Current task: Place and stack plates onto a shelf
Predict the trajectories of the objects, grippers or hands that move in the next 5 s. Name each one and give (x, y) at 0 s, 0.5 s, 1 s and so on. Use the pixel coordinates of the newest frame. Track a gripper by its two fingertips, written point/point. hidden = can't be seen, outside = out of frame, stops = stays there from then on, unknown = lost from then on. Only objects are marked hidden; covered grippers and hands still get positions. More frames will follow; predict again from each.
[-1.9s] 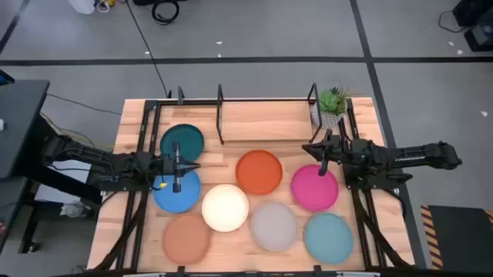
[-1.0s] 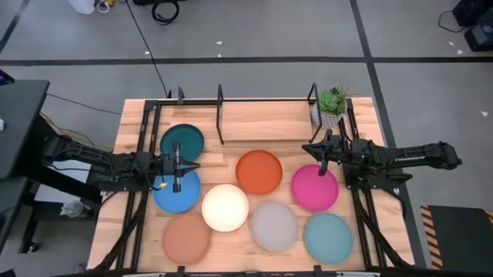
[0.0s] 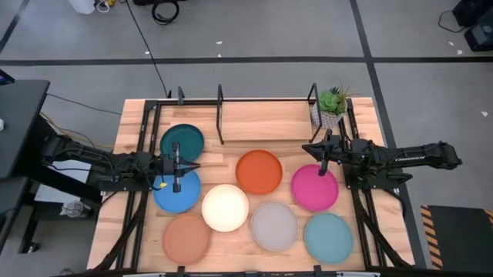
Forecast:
orange plate: (259, 172) (259, 172) (259, 172) (259, 172) (259, 172) (259, 172) (259, 172) (258, 171) (267, 166) (269, 152) (277, 128)
robot's left gripper: (201, 165)/(201, 166) (201, 165)/(201, 166) (199, 163)/(199, 164) (196, 159)/(196, 160) (193, 154)/(193, 155) (198, 155)/(198, 156) (197, 146)/(198, 150) (199, 148)/(200, 155) (201, 148)/(202, 156) (205, 150)/(206, 158) (209, 158)/(210, 165)
robot's right gripper: (301, 147)/(301, 146) (301, 147)/(301, 146) (302, 144)/(302, 143) (302, 154)/(302, 153) (290, 169)/(290, 169) (274, 184)/(274, 181) (273, 196)/(271, 188) (276, 191)/(274, 186) (277, 188)/(277, 188) (278, 175)/(278, 174) (281, 148)/(281, 147)

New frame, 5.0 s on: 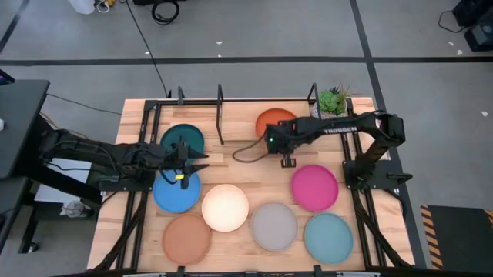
orange plate: (277, 128) (281, 118) (282, 117) stops
robot's left gripper: (209, 158)/(210, 165) (209, 168)/(208, 176) (207, 173)/(206, 181) (206, 171)/(205, 179) (206, 165)/(206, 174) (209, 149)/(211, 157) (212, 136)/(214, 145) stops
robot's right gripper: (281, 148)/(281, 147) (282, 137)/(282, 136) (283, 138)/(284, 137) (288, 139)/(288, 136) (285, 169)/(285, 165) (293, 196)/(294, 190) (297, 211)/(299, 204) (303, 211)/(305, 207) (308, 209)/(308, 208) (306, 205)/(306, 205) (303, 201)/(303, 201)

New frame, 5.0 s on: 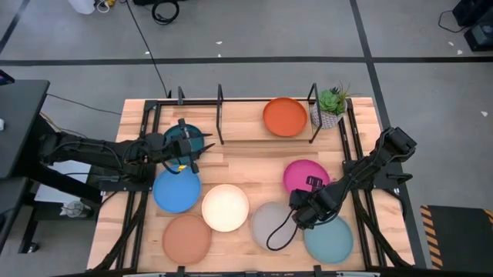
magenta plate: (307, 182) (295, 182) (295, 183) (300, 182) (287, 185) (277, 166) (281, 141) (283, 117) stops
robot's left gripper: (213, 135)/(215, 143) (213, 135)/(215, 143) (213, 135)/(215, 143) (213, 135)/(215, 143) (213, 135)/(215, 143) (213, 137)/(215, 145) (214, 147)/(215, 155) (214, 151)/(215, 159) (214, 154)/(215, 162) (214, 161)/(214, 169) (215, 185)/(213, 192)
robot's right gripper: (303, 201)/(303, 201) (290, 195)/(290, 195) (297, 208)/(297, 203) (301, 206)/(301, 205) (290, 207)/(290, 206) (284, 191)/(284, 190) (284, 158)/(284, 157) (286, 139)/(285, 138) (286, 136)/(286, 135) (286, 139)/(286, 135) (283, 144)/(283, 140)

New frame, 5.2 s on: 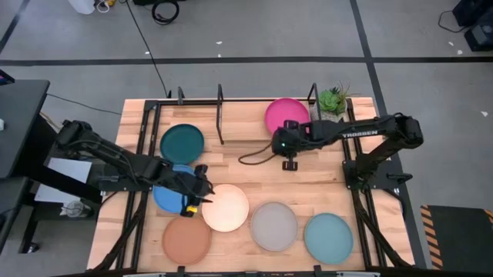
cream plate: (225, 208) (225, 208) (225, 208) (225, 208) (227, 206) (230, 204) (234, 202) (239, 175) (244, 142) (244, 120) (242, 118)
robot's left gripper: (215, 195)/(213, 202) (221, 213)/(219, 220) (229, 231)/(228, 239) (229, 229)/(228, 236) (227, 229)/(226, 237) (226, 234)/(226, 234) (226, 227)/(226, 227) (236, 200)/(235, 200) (242, 161)/(242, 162) (241, 136)/(241, 136) (242, 137)/(241, 138)
robot's right gripper: (280, 149)/(280, 146) (277, 155)/(278, 152) (280, 163)/(281, 159) (281, 164)/(281, 160) (281, 166)/(282, 162) (282, 166)/(282, 162) (281, 181)/(282, 177) (286, 191)/(287, 187) stops

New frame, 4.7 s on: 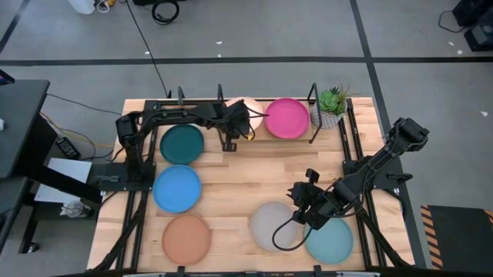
robot's left gripper: (241, 135)/(241, 135) (245, 138)/(244, 141) (241, 170)/(240, 176) (222, 174)/(222, 181) (211, 193)/(213, 200) (197, 193)/(201, 198) (199, 194)/(202, 199) (198, 195)/(202, 200) (187, 195)/(191, 200) (187, 198)/(189, 199) (191, 205)/(191, 206)
robot's right gripper: (288, 194)/(289, 191) (288, 194)/(289, 190) (286, 186)/(287, 182) (281, 176)/(282, 173) (271, 170)/(272, 166) stops

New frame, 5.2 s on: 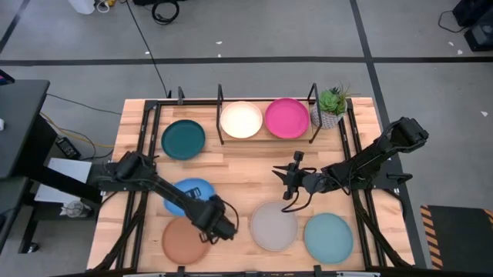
bright blue plate: (190, 198) (222, 185) (245, 163) (267, 139) (279, 127) (286, 117) stops
robot's left gripper: (198, 215)/(198, 215) (217, 205)/(217, 206) (236, 179)/(236, 180) (256, 154)/(256, 155) (268, 140)/(268, 140) (274, 130)/(273, 130) (277, 127)/(274, 133) (273, 135)/(270, 143) (268, 157)/(265, 164) (239, 188)/(237, 195) (226, 191)/(225, 198)
robot's right gripper: (272, 170)/(273, 167) (274, 169)/(275, 165) (282, 171)/(284, 167) (286, 186)/(287, 182) (291, 187)/(292, 183) (295, 187)/(296, 183) (295, 187)/(296, 184) (295, 187)/(296, 184) (291, 182)/(292, 178) (285, 182)/(286, 178) (277, 187)/(277, 183)

